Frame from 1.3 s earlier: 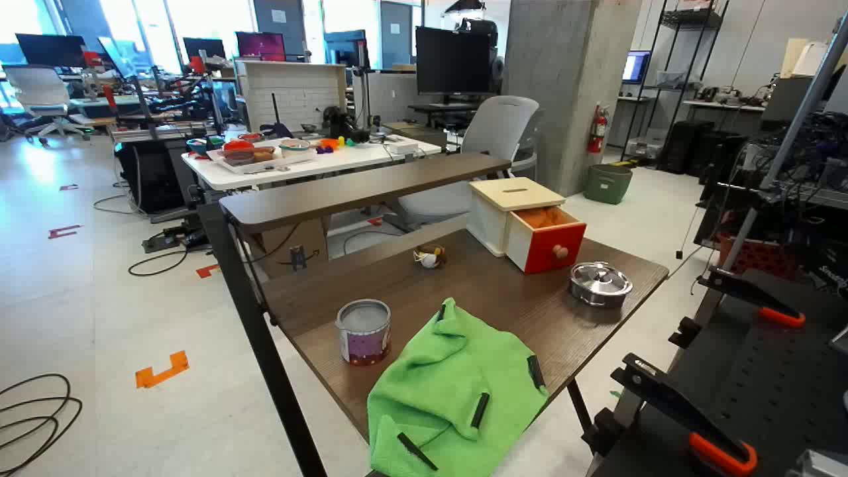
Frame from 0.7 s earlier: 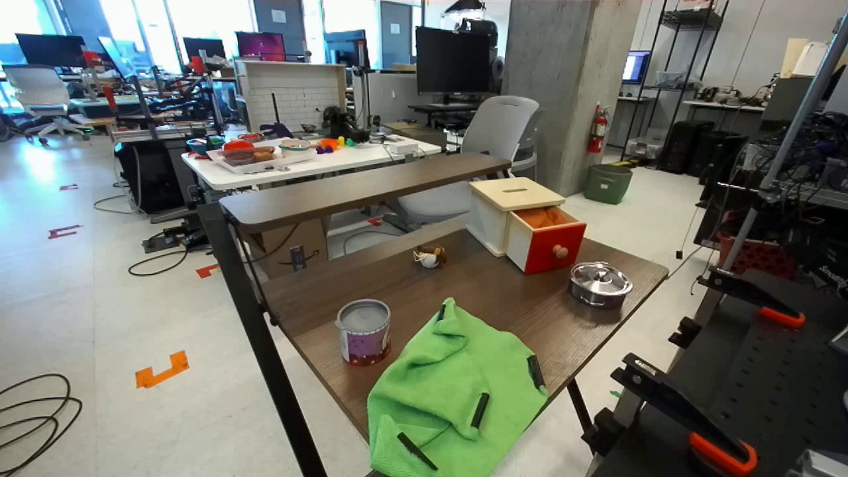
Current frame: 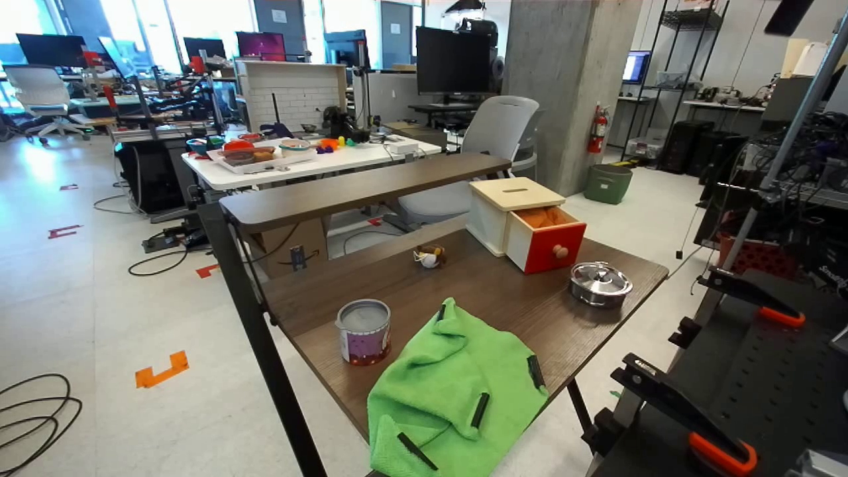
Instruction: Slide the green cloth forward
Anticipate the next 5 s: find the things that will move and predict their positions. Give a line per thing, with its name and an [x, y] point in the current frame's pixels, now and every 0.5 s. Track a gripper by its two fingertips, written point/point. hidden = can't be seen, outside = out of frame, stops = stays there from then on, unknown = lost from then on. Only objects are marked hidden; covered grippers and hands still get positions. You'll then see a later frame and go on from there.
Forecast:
green cloth: [454, 391] [454, 391] [454, 391] [454, 391] [454, 391] [454, 391] [454, 389] [454, 388] [482, 370] [526, 349] [506, 333]
gripper: [777, 36]/[767, 5] [674, 162]/[639, 167] [651, 202]/[612, 215] [643, 216]/[602, 230] [574, 291]/[517, 313] [478, 329]/[414, 352] [445, 362]/[381, 386] [443, 364]/[380, 384] [471, 343]/[415, 361] [513, 328]/[463, 346] [508, 313]/[457, 322]

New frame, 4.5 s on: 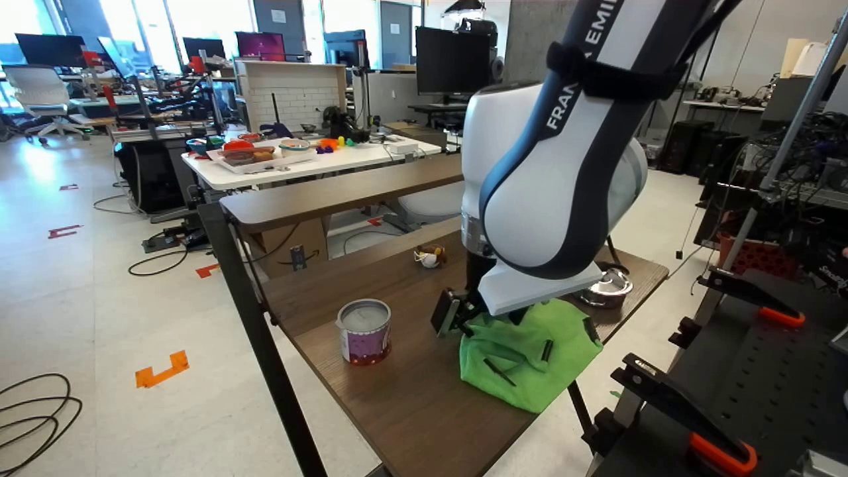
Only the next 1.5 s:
green cloth: [529, 347] [504, 332] [470, 320] [440, 314]
gripper: [514, 327]/[465, 344] [506, 312]/[455, 320] [471, 306]/[419, 305] [431, 302]/[380, 296]

